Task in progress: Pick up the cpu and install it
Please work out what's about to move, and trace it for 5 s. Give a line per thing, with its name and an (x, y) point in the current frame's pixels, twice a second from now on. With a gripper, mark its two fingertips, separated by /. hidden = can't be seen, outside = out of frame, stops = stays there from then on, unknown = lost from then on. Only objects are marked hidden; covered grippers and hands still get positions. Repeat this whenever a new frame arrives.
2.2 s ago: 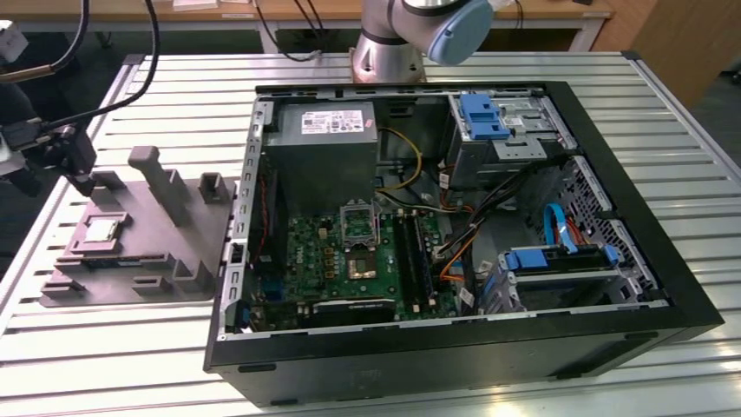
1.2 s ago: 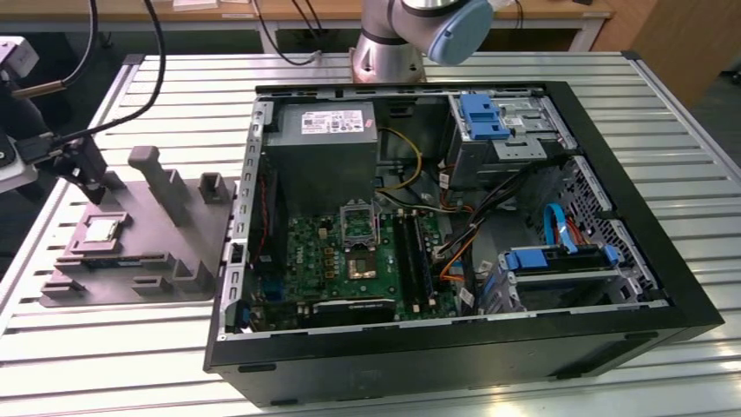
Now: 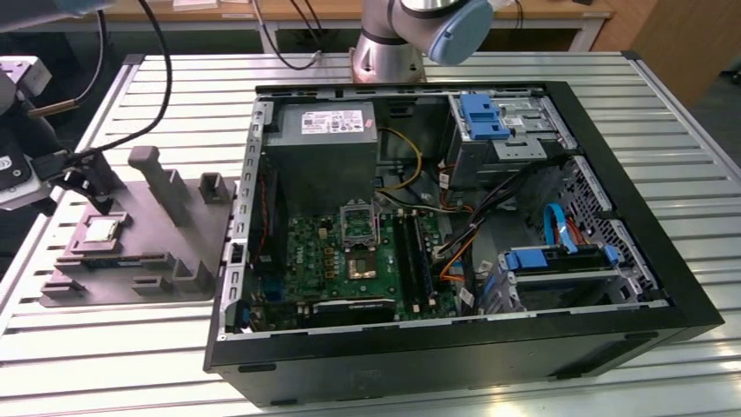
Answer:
gripper: (112, 219)/(63, 222) (115, 223)/(67, 226) (119, 228)/(71, 229) (122, 233)/(75, 234) (125, 236)/(79, 238) (128, 240)/(83, 241) (129, 240)/(83, 241) (129, 240)/(84, 241) (130, 241)/(85, 243) stops

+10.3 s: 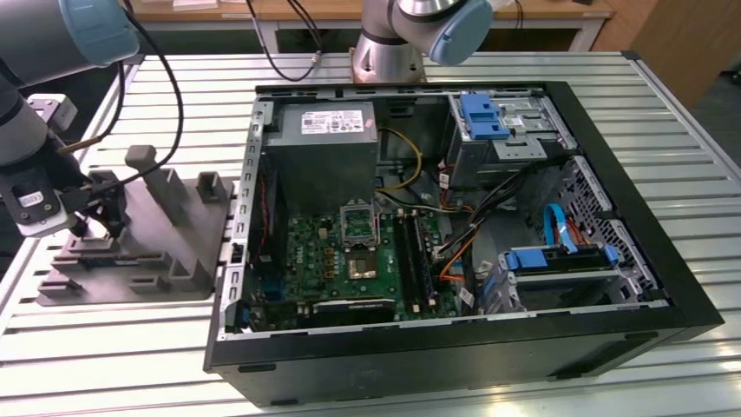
silver CPU chip: (97, 228) (97, 228) (97, 228) (96, 227) (94, 225) (86, 217) (78, 208) (68, 198) (57, 188) (45, 176) (31, 163)
gripper: (125, 241)/(92, 242) (124, 241)/(92, 242) (124, 241)/(92, 242) (122, 241)/(95, 242) (120, 239)/(93, 240) (115, 233)/(87, 235) (106, 225)/(78, 226) (97, 215)/(67, 216) (87, 204)/(56, 206) (76, 193)/(44, 194) (64, 181)/(31, 182)

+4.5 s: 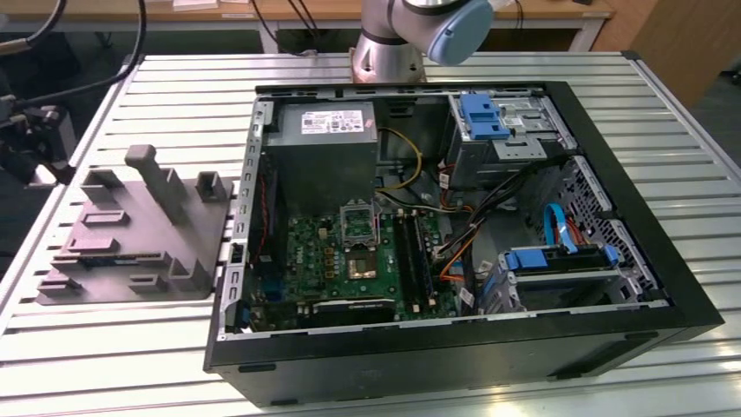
silver CPU chip: (45, 176) (31, 163) (20, 153) (15, 146) (10, 140) (4, 133) (7, 130) (15, 129) (22, 129) (32, 129) (40, 128)
gripper: (76, 193)/(44, 194) (64, 181)/(31, 182) (52, 168)/(17, 169) (38, 153)/(1, 155) (31, 146)/outside (31, 146)/outside (35, 146)/outside (46, 146)/(9, 147) (52, 145)/(15, 147) (64, 145)/(27, 146) (70, 145)/(33, 146)

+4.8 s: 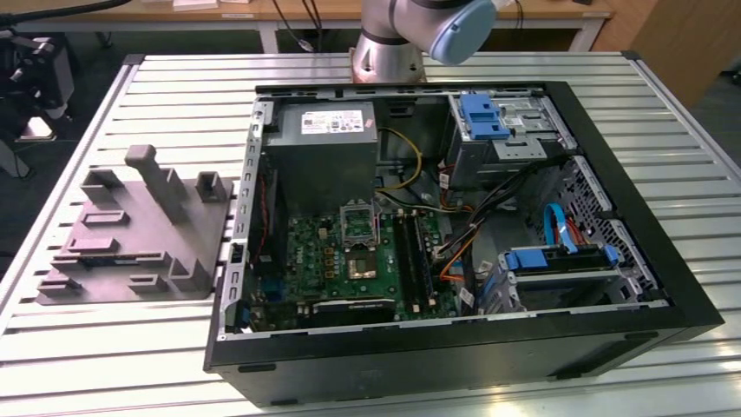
silver CPU chip: (38, 129) (44, 128) (49, 128) (54, 127) (57, 127) (61, 127) (65, 127) (69, 127) (75, 127) (81, 127) (88, 127)
gripper: (67, 145)/(31, 146) (72, 145)/(35, 146) (77, 144)/(40, 146) (82, 144)/(46, 145) (85, 144)/(49, 145) (88, 144)/(51, 145) (92, 144)/(55, 145) (97, 143)/(60, 145) (102, 143)/(66, 144) (107, 143)/(71, 144) (113, 143)/(76, 144)

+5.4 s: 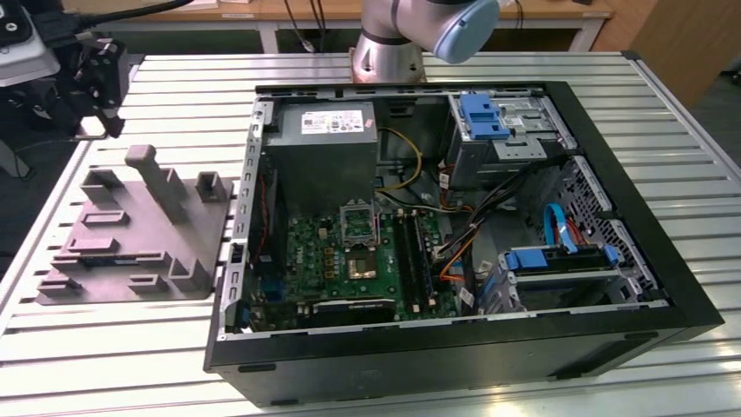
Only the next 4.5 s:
silver CPU chip: (93, 127) (108, 127) (124, 127) (139, 127) (150, 127) (160, 127) (170, 127) (173, 127) (175, 127) (186, 127)
gripper: (118, 143)/(82, 144) (130, 142)/(94, 143) (148, 142)/(112, 143) (163, 141)/(127, 142) (174, 141)/(139, 142) (184, 141)/(149, 142) (193, 141)/(158, 142) (198, 141)/(163, 142) stops

